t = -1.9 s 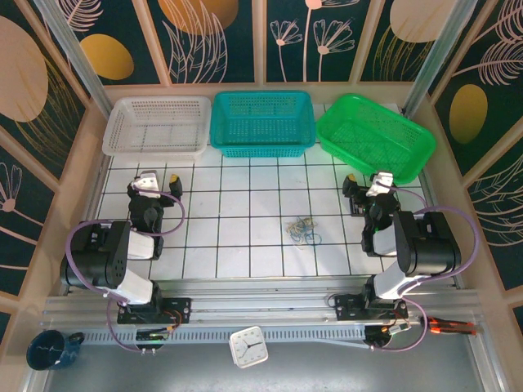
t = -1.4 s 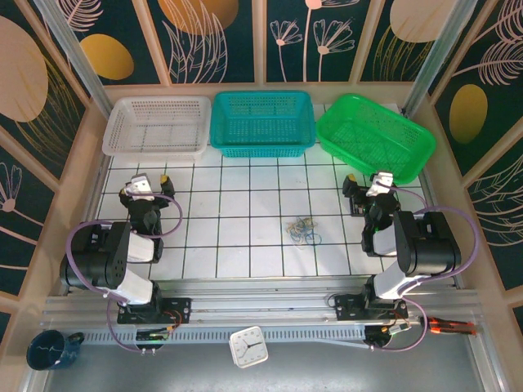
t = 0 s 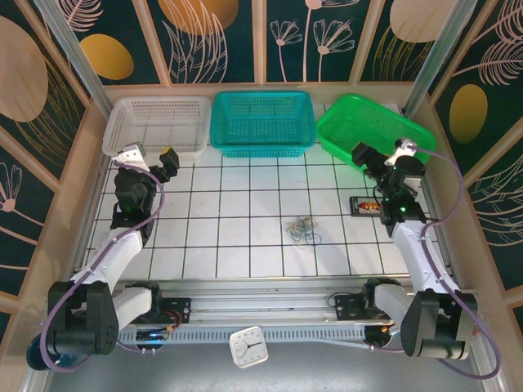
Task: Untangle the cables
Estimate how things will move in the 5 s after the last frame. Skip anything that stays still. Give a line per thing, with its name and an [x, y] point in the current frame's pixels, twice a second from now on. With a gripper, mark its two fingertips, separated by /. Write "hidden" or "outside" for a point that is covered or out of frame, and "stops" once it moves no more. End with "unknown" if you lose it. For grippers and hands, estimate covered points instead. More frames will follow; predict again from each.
blue cable: [306, 234] hidden hidden hidden [259, 216] [259, 215] [259, 216] [257, 215] [258, 211] [258, 208] [259, 206]
blue cable: [302, 230] hidden hidden hidden [256, 216] [256, 215] [256, 216] [255, 215] [256, 210] [257, 206] [258, 204]
yellow cable: [300, 229] hidden hidden hidden [256, 216] [257, 215] [256, 216] [256, 215] [257, 211] [259, 207] [259, 204]
white cable: [299, 233] [299, 233] [299, 233] hidden [256, 219] [256, 217] [256, 218] [256, 217] [256, 212] [256, 207] [257, 205]
robot's left gripper: [139, 155]/[167, 148] [183, 162]/[208, 159] [209, 168]/[233, 167] [203, 166]/[228, 165] [200, 171]/[225, 169] [195, 173]/[220, 171] [195, 175]/[219, 171] [195, 176]/[219, 172] [195, 176]/[219, 172] [194, 181]/[218, 178] [205, 181]/[228, 182]
robot's right gripper: [361, 144]/[382, 155] [302, 201]/[323, 208] [293, 230]/[317, 239] [259, 210]/[283, 217] [239, 201]/[263, 206] [261, 194]/[279, 197] [251, 198]/[266, 199] [246, 202]/[260, 202] [249, 198]/[257, 199] [253, 192]/[253, 192] [250, 178]/[251, 178]

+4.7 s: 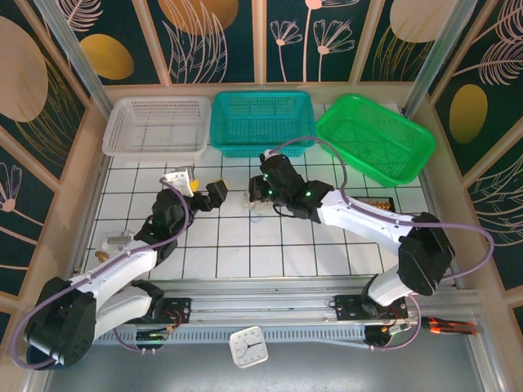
blue cable: [258, 207] [260, 206] [261, 205] [262, 204] [262, 205] [261, 204] [259, 183] [270, 151] [296, 122] [332, 94] [369, 67]
blue cable: [257, 204] [258, 203] [259, 202] [259, 202] [260, 203] [260, 207] [256, 202] [256, 197] [260, 197] [263, 198] [267, 198]
robot's left gripper: [198, 181]/[222, 180] [210, 181]/[232, 184] [232, 189]/[254, 199] [236, 186]/[258, 198] [241, 179]/[262, 193] [253, 187]/[262, 193] [251, 194]/[260, 199] [250, 199]/[257, 203] [247, 204]/[255, 208] stops
robot's right gripper: [252, 184]/[253, 184] [250, 176]/[251, 176] [256, 174]/[256, 174] [254, 179]/[254, 179] [252, 183]/[253, 183] [247, 178]/[248, 178] [264, 125]/[264, 125] [291, 92]/[291, 92] [312, 63]/[313, 63] [339, 38]/[339, 38] outside

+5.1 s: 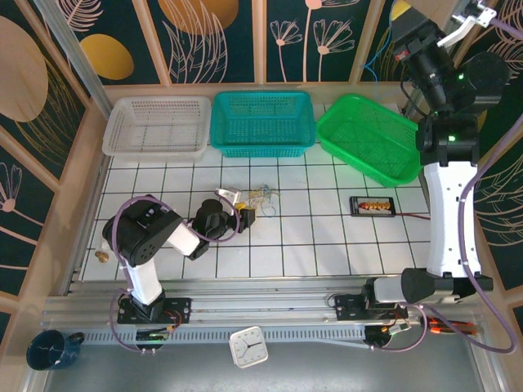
blue cable: [376, 61] hidden hidden hidden hidden hidden hidden hidden [382, 156] stops
blue cable: [267, 198] [268, 194] [268, 190] [268, 189] [268, 189] [268, 189] [268, 189] [268, 189] [267, 190] [260, 195] [256, 199]
robot's left gripper: [245, 205]/[255, 209] [236, 190]/[257, 197] [229, 185]/[251, 190] [228, 182]/[250, 188] [227, 180]/[249, 186] [226, 179]/[249, 185] [225, 178]/[246, 184] [220, 183]/[242, 186] [226, 182]/[250, 182] [220, 182]/[242, 178] [220, 182]/[243, 179]
robot's right gripper: [399, 4]/[399, 4] [381, 49]/[381, 49] [367, 54]/[367, 54] [368, 62]/[368, 62] [368, 88]/[369, 88] [370, 105]/[371, 106] [367, 106]/[380, 116] [322, 126]/[335, 133] [272, 171]/[284, 174] [262, 182]/[271, 185] [256, 212]/[263, 212]

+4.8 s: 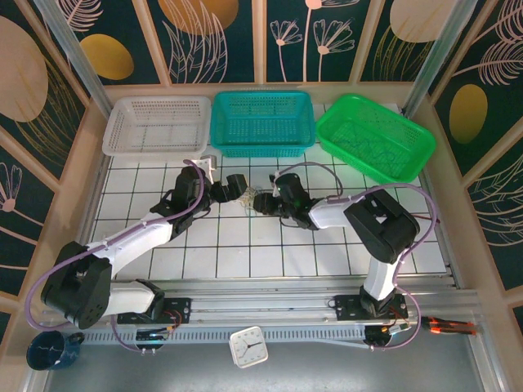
blue cable: [257, 198] [255, 200] [254, 202] [252, 202] hidden hidden hidden [246, 203] hidden hidden hidden
yellow cable: [252, 197] [251, 198] [250, 198] [247, 198] hidden hidden [244, 198] [243, 206] hidden hidden hidden
white cable: [250, 198] [250, 199] [250, 199] [247, 199] [243, 197] [243, 197] [241, 196] [239, 203] hidden hidden hidden
robot's left gripper: [220, 182]/[243, 179] [220, 187]/[242, 183] [219, 192]/[241, 188] [215, 193]/[238, 188] [198, 187]/[222, 180] [193, 193]/[215, 182] [194, 191]/[216, 181] [201, 188]/[223, 181] [213, 188]/[234, 185] [228, 192]/[250, 196] [235, 186]/[257, 193]
robot's right gripper: [255, 202]/[260, 203] [261, 196]/[270, 197] [266, 195]/[277, 195] [243, 221]/[253, 219] [239, 211]/[249, 209] [245, 212]/[253, 210] [250, 208]/[250, 208] [251, 182]/[251, 182] [251, 179]/[251, 179] [250, 179]/[251, 179] [245, 183]/[245, 183]

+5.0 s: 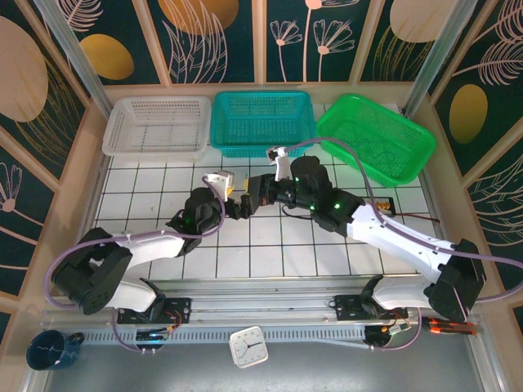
blue cable: hidden hidden [246, 181] [253, 184] [261, 189] [267, 194] [261, 185] [265, 163] [300, 141] [342, 121] [350, 119]
yellow cable: hidden hidden [242, 203] [249, 209] [257, 211] [264, 213] [259, 212] [255, 210] [255, 214] [255, 216] [257, 218]
white cable: hidden hidden [242, 206] [249, 212] [256, 217] [261, 221] [259, 222] [256, 223] stops
robot's left gripper: [234, 186]/[257, 193] [241, 190]/[258, 196] [240, 199]/[254, 204] [236, 200]/[255, 206] [234, 193]/[256, 201] [249, 189]/[267, 200] [257, 191]/[268, 197] [250, 207]/[257, 210] [250, 209]/[256, 211] [247, 206]/[259, 211] [239, 192]/[260, 197]
robot's right gripper: [245, 183]/[245, 183] [244, 172]/[245, 172] [253, 140]/[253, 140] [260, 143]/[261, 143] [260, 164]/[261, 164] [254, 169]/[254, 169] [249, 154]/[250, 154] [278, 111]/[278, 111] [313, 76]/[313, 76] [341, 60]/[342, 60] [341, 73]/[341, 73]

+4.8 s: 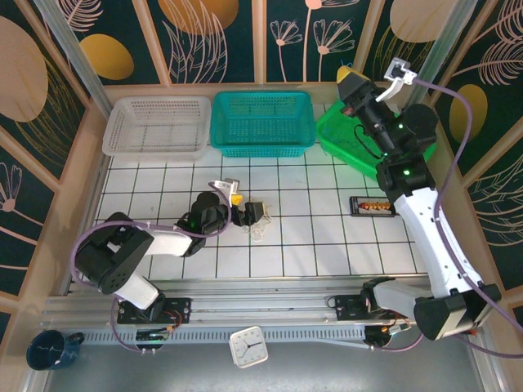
blue cable: [347, 118] [353, 120] [360, 122] [360, 137] stops
robot's left gripper: [243, 198]/[263, 203] [232, 185]/[255, 189] [233, 178]/[257, 182] [231, 180]/[255, 183] [228, 179]/[253, 182] [222, 177]/[248, 178] [223, 189]/[247, 185] [229, 199]/[249, 191] [233, 212]/[245, 201] [239, 212]/[249, 204] [242, 204]/[250, 199]
robot's right gripper: [342, 69]/[342, 69] [342, 74]/[343, 74] [362, 78]/[362, 78] [378, 97]/[378, 97] [367, 110]/[383, 120] [332, 123]/[347, 131] [276, 182]/[290, 184] [266, 203]/[280, 202] [263, 207]/[276, 206] [261, 206]/[273, 204] [260, 207]/[271, 205]

